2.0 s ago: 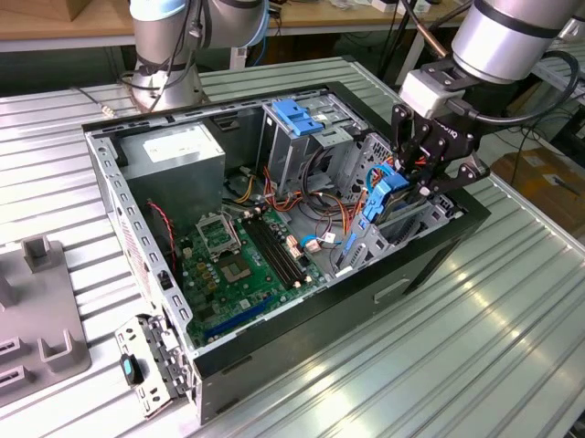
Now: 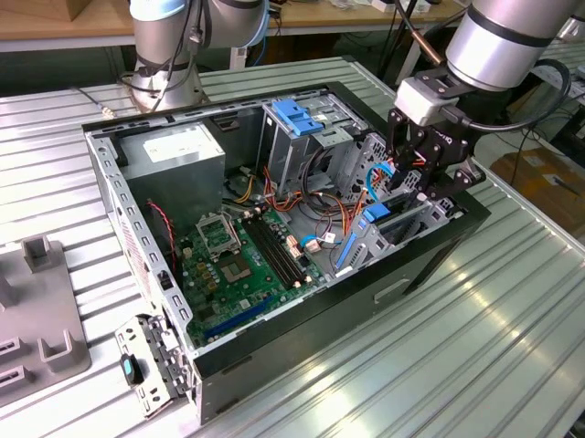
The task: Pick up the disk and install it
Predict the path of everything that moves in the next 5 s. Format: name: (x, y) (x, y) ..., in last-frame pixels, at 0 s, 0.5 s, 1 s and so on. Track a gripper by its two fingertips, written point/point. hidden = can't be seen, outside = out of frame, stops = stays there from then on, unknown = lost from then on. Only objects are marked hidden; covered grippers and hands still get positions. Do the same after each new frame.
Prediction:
gripper: (396, 187)/(412, 203) (398, 183)/(414, 200) (400, 178)/(417, 194) (402, 171)/(418, 187) (402, 168)/(417, 184) (400, 171)/(416, 187) (400, 172)/(415, 188) (402, 174)/(413, 186) (406, 179)/(409, 182) (405, 181)/(408, 184) (402, 185)/(405, 188)

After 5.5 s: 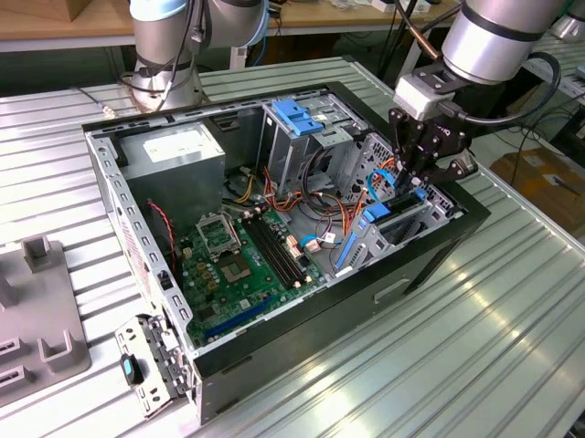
gripper: (404, 184)/(407, 187) (402, 186)/(405, 189) (401, 187)/(405, 190) (401, 188)/(404, 191) (400, 188)/(404, 191) (400, 189)/(403, 192) (399, 190)/(402, 193) (398, 192)/(402, 195) (398, 192)/(402, 195) (394, 187)/(407, 200) (395, 185)/(408, 198)

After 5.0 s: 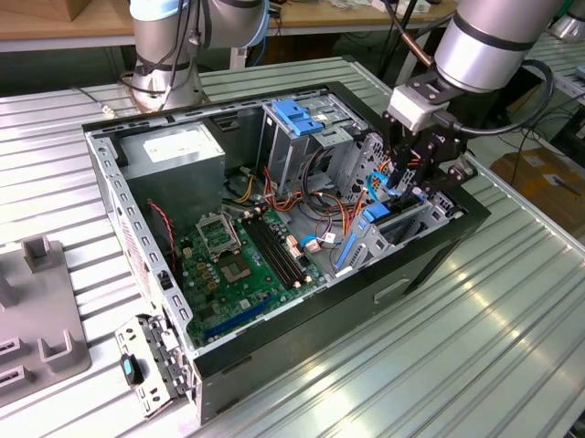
gripper: (395, 185)/(408, 198) (398, 181)/(411, 194) (399, 181)/(412, 193) (399, 181)/(413, 193) (400, 180)/(413, 193) (400, 180)/(413, 193) (400, 180)/(414, 193) (401, 180)/(414, 192) (406, 178)/(419, 190) (412, 175)/(425, 187) (415, 174)/(428, 186)

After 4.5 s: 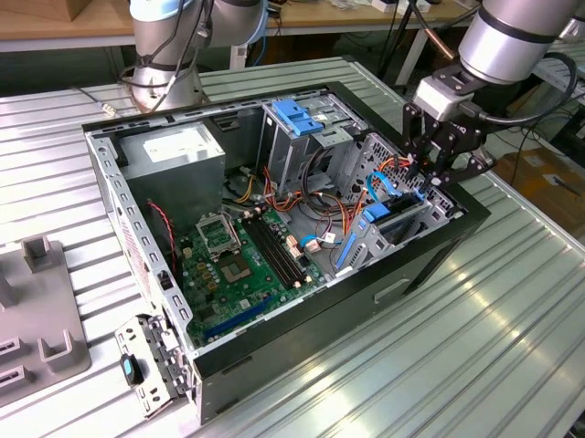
gripper: (412, 175)/(425, 187) (415, 174)/(428, 186) (416, 173)/(429, 185) (417, 171)/(430, 183) (417, 170)/(431, 182) (418, 170)/(431, 182) (420, 169)/(433, 181) stops

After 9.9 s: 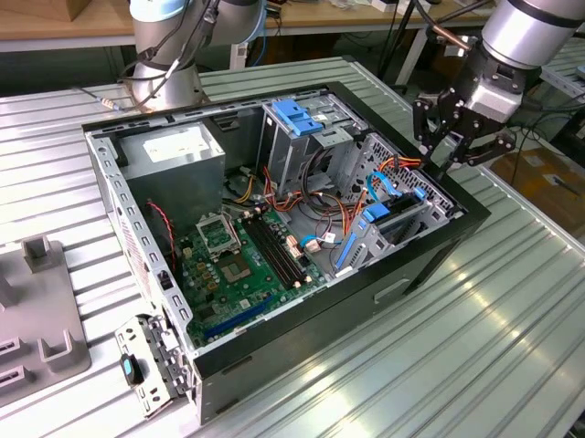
gripper: (424, 163)/(441, 171) (423, 163)/(440, 170) (422, 163)/(439, 169) (423, 162)/(440, 168) (425, 159)/(442, 164) (422, 155)/(439, 160) (422, 154)/(439, 159) (425, 155)/(436, 159) stops

